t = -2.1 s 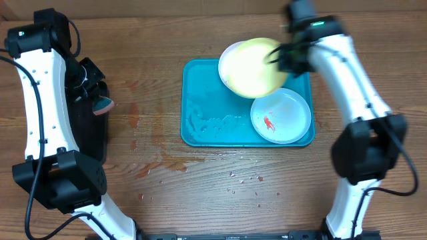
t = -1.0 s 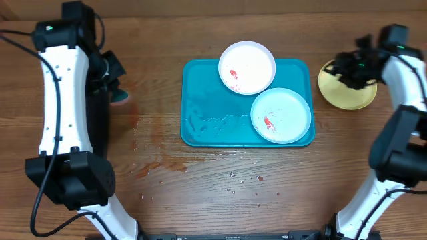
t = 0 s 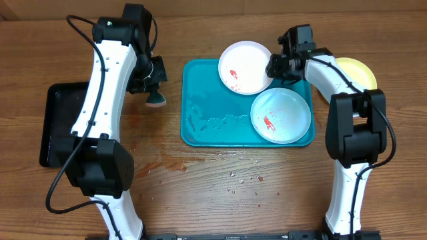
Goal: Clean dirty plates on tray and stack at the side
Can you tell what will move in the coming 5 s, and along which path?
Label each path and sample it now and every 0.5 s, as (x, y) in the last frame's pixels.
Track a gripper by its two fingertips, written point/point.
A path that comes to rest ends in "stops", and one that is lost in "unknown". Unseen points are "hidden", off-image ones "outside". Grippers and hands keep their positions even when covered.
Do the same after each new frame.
white plate: (247, 67) (226, 81) (223, 86) (223, 86) (222, 93) (220, 99) (218, 100) stops
green and pink sponge: (155, 95) (155, 95) (155, 95) (155, 95) (185, 88) (208, 86) (215, 94) (223, 91) (218, 96) (202, 98) (217, 88)
robot's left gripper: (154, 90)/(155, 90) (155, 90)/(155, 90) (155, 89)/(155, 89) (155, 89)/(155, 89) (174, 85)/(174, 85) (210, 81)/(210, 81) (217, 86)/(217, 86) (220, 87)/(220, 87) (219, 96)/(219, 96) (190, 89)/(190, 89) (224, 91)/(224, 91)
robot's right gripper: (267, 70)/(273, 71) (248, 92)/(252, 92) (238, 67)/(254, 64) (241, 77)/(246, 77) (247, 100)/(250, 100) (245, 97)/(246, 97) (245, 103)/(245, 103) stops

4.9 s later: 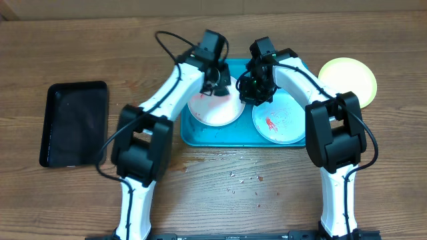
white plate: (216, 99) (213, 99) (216, 90) (221, 76) (218, 71) (236, 64) (322, 71) (349, 83) stops
green and pink sponge: (221, 87) (202, 94) (174, 94) (141, 91) (130, 93) (126, 97) (127, 96) (128, 95) stops
robot's left gripper: (221, 83)/(221, 83) (198, 93)/(198, 93) (174, 86)/(174, 86) (135, 82)/(135, 81) (120, 92)/(120, 92) (120, 92)/(120, 92) (120, 91)/(121, 91) (122, 90)/(122, 90) (124, 90)/(124, 90) stops
robot's right gripper: (244, 102)/(244, 102) (242, 102)/(242, 102) (239, 104)/(239, 104) (250, 71)/(250, 71) (238, 55)/(238, 55) (256, 64)/(256, 63) (373, 77)/(373, 77) (345, 83)/(353, 89) (283, 89)/(300, 86) (285, 93)/(302, 89) (288, 106)/(302, 102)

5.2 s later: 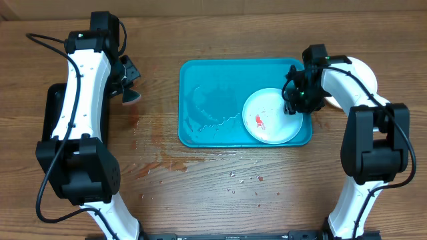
light blue plate: (273, 116) (261, 116) (245, 115) (228, 113) (217, 112) (217, 112) (216, 112) (216, 113) (215, 113) (222, 90) (228, 52)
green and pink sponge: (131, 94) (151, 91) (177, 95) (206, 101) (223, 110) (213, 115) (206, 115) (229, 112) (185, 107) (142, 101) (94, 111)
robot's left gripper: (126, 89)/(126, 89) (145, 85)/(146, 85) (204, 92)/(205, 92) (224, 91)/(224, 91) (224, 104)/(224, 104) (218, 113)/(218, 113) (185, 107)/(185, 107) (229, 107)/(230, 107) (178, 101)/(178, 101) (124, 89)/(125, 89) (88, 109)/(88, 108)
robot's right gripper: (286, 113)/(299, 111) (281, 111)/(286, 111) (261, 116)/(262, 116) (245, 117)/(247, 117) (245, 115)/(245, 115) (245, 114)/(245, 114) (241, 116)/(242, 116) (244, 116)/(244, 116) (243, 117)/(243, 117) (263, 81)/(263, 81) (247, 48)/(247, 48)

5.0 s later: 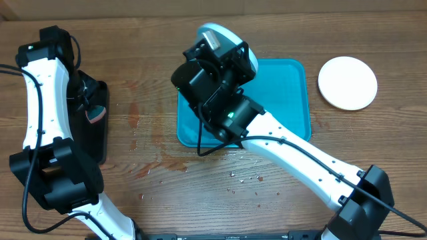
light blue plate: (228, 52) (239, 65) (338, 58) (351, 71) (348, 81) stops
green and pink sponge: (94, 111) (97, 110) (99, 107) (93, 112) (81, 120) (78, 129) (76, 129) hidden hidden hidden hidden
robot's left gripper: (88, 109)/(88, 108) (91, 107)/(91, 107) (94, 105)/(94, 105) (99, 102)/(99, 102) (76, 115)/(77, 114) (72, 124)/(81, 111) (67, 109)/(79, 96) (85, 145)/(114, 122) (88, 145)/(116, 121) (94, 147)/(121, 123) (101, 152)/(126, 128)
robot's right gripper: (247, 48)/(247, 48) (259, 74)/(260, 74) (365, 76)/(365, 76) (363, 81)/(380, 98) (346, 82)/(369, 101) (289, 89)/(321, 100) (319, 124)/(358, 130) (337, 150)/(380, 157) (336, 151)/(378, 157) (331, 144)/(370, 143) (314, 131)/(346, 128)

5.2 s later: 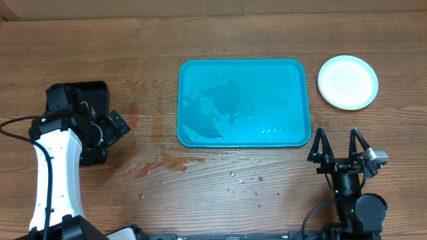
robot's left gripper: (102, 153)/(127, 129) (102, 153)/(127, 129) (102, 153)/(127, 129) (108, 144)/(134, 124) (115, 143)/(149, 141) (108, 140)/(142, 135) (107, 145)/(140, 138) stops

